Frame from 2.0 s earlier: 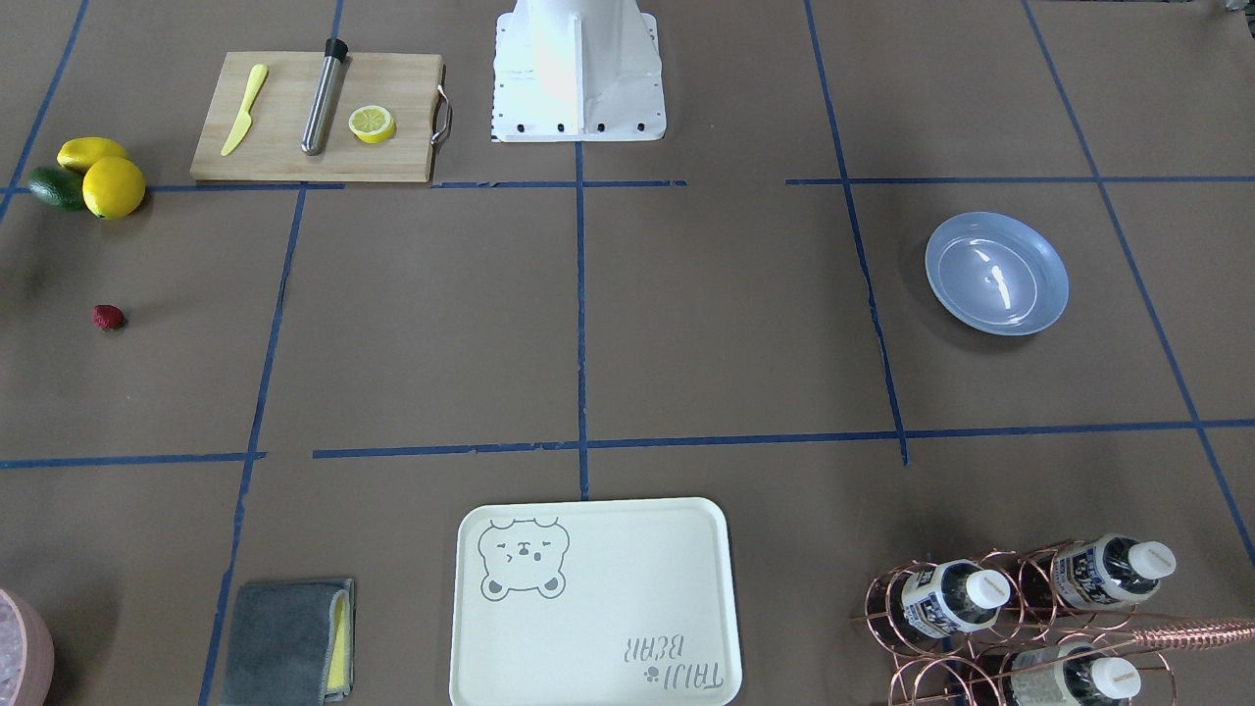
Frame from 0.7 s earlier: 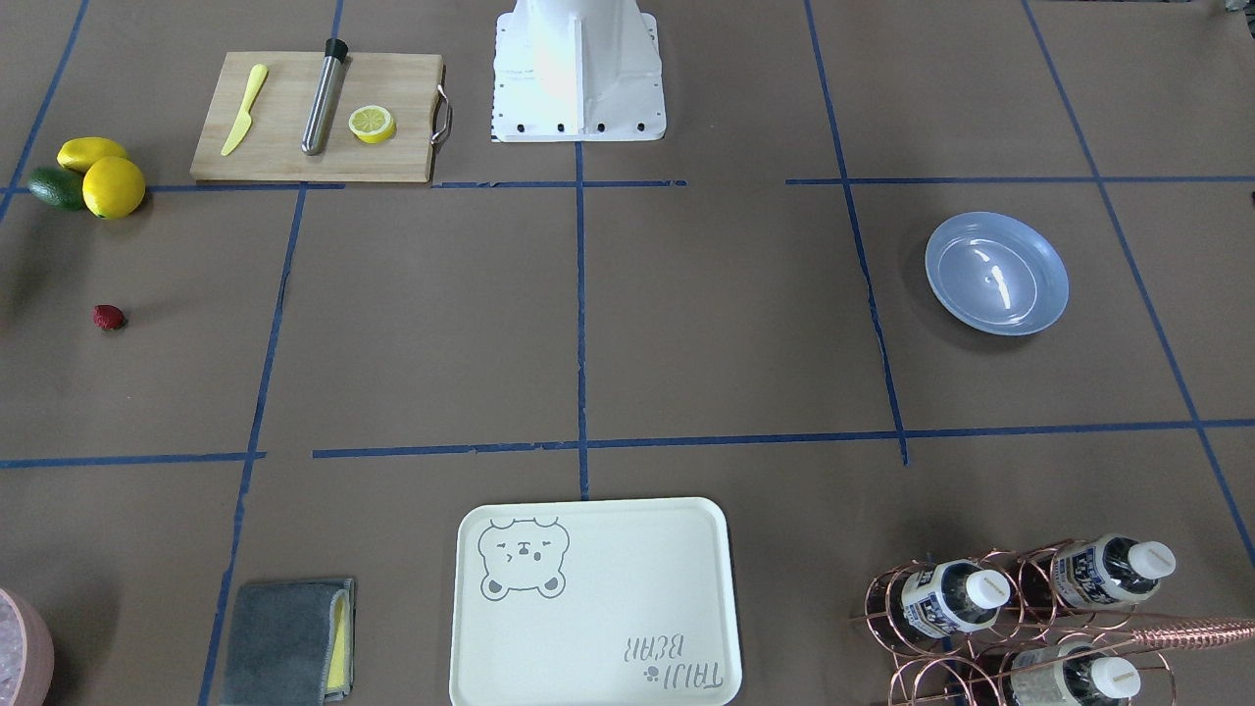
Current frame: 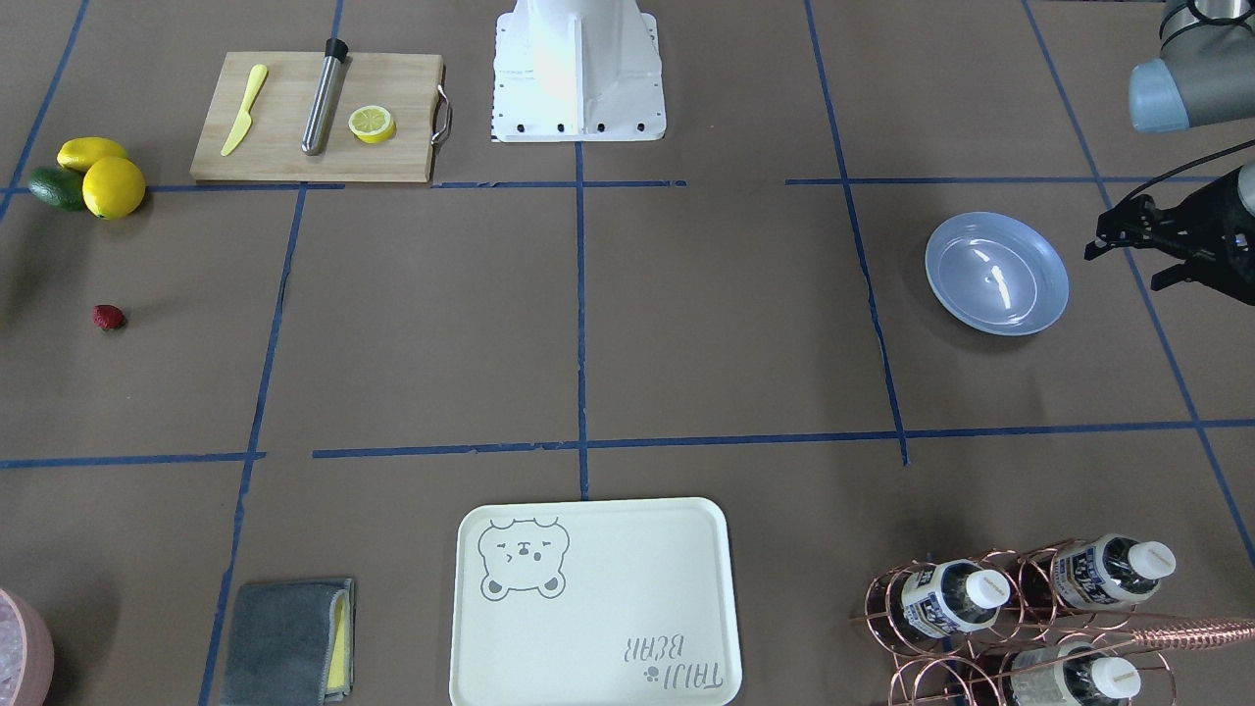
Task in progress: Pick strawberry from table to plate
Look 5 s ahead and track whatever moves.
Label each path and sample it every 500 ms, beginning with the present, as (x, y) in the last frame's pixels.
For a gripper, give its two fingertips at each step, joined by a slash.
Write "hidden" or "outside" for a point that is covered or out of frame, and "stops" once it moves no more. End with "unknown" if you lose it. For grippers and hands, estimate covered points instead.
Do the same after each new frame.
light blue plate: (996, 273) (996, 273) (996, 273) (985, 274) (917, 278) (781, 284) (708, 293) (635, 302) (572, 311) (571, 317) (571, 322)
robot's left gripper: (1149, 284)/(1087, 255) (1111, 303)/(1057, 274) (1088, 309)/(1041, 283) (1060, 300)/(1055, 297) (1021, 291)/(1018, 290) (815, 280)/(813, 279) (693, 267)/(691, 267) (662, 296)/(660, 296) (646, 306)/(644, 306) (655, 305)/(631, 302) (665, 304)/(624, 298)
robot's right gripper: outside outside outside outside outside outside outside outside outside (28, 314)/outside (126, 321)/(58, 330)

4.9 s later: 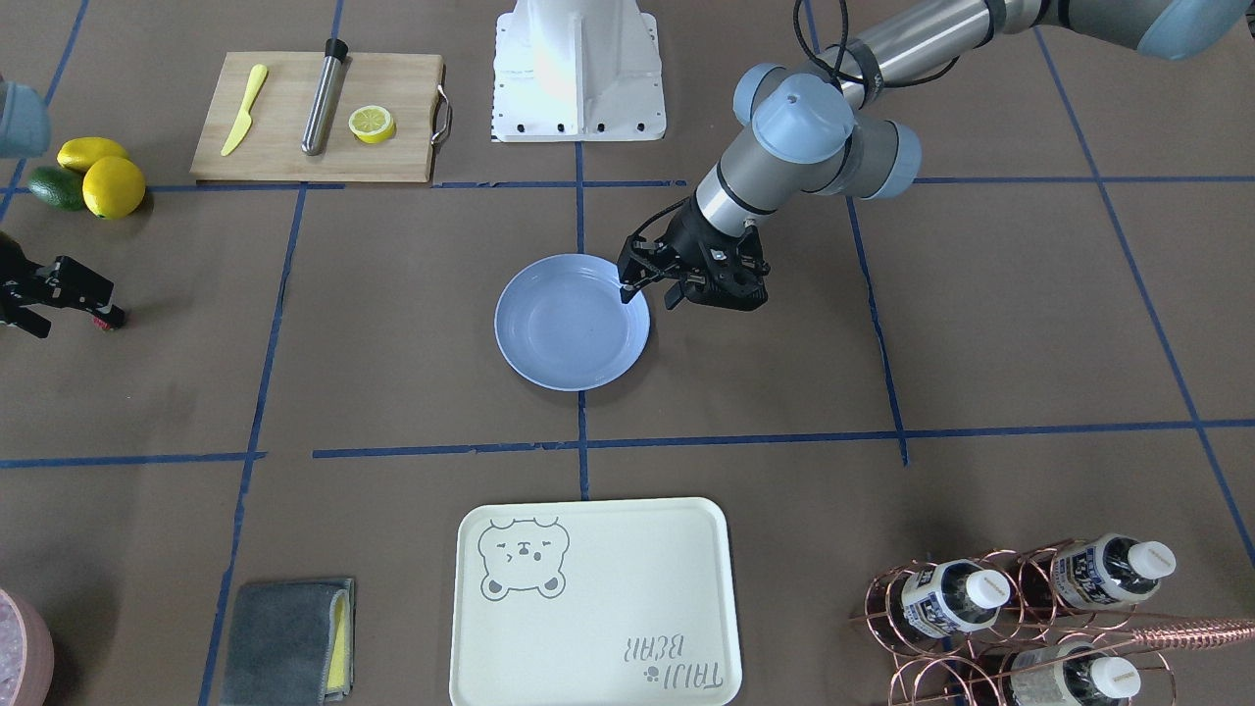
red strawberry: (110, 316) (110, 316) (110, 316) hidden hidden hidden (531, 263) (543, 280) (555, 297) (567, 314) (568, 316)
robot's left gripper: (664, 304)/(623, 297) (667, 307)/(626, 300) (669, 307)/(628, 300) (674, 306)/(633, 300) (761, 303)/(720, 295) (913, 308)/(869, 296) (1040, 311)/(989, 295) (1054, 309)/(999, 292) stops
robot's right gripper: (117, 323)/(48, 333) (133, 324)/(67, 328) (130, 327)/(78, 329) (132, 322)/(109, 324) (231, 301)/(210, 302) (424, 285)/(404, 285) (549, 276)/(528, 275) (572, 305)/(550, 302) (580, 317)/(558, 314) (580, 327)/(558, 324) (576, 333)/(555, 329)

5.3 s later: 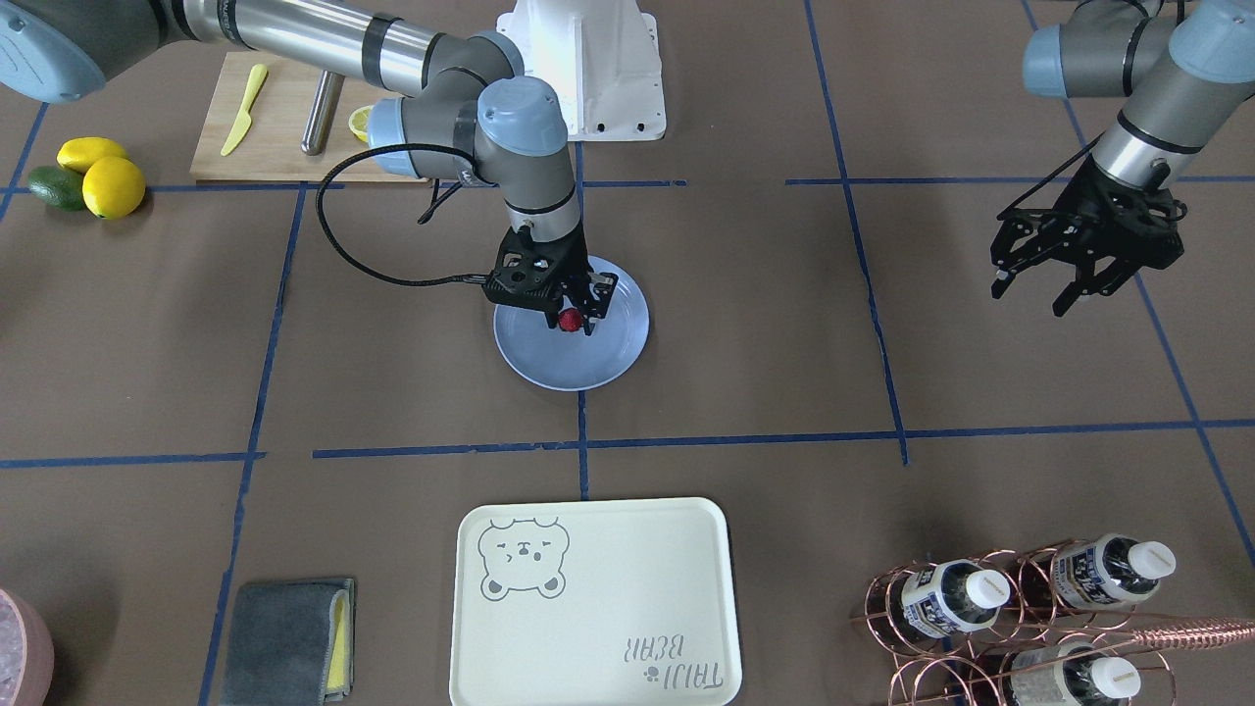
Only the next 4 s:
robot's left gripper: (1053, 312)/(996, 295) (1052, 312)/(995, 295) (1062, 307)/(1004, 290) (1166, 278)/(1108, 257) outside/(1198, 235) outside/(1225, 213) outside/(1228, 197) outside/(1244, 197) outside/(1241, 193)
robot's right gripper: (588, 331)/(554, 325) (597, 316)/(533, 308) (424, 272)/(358, 265) (103, 265)/(29, 266) outside outside stops

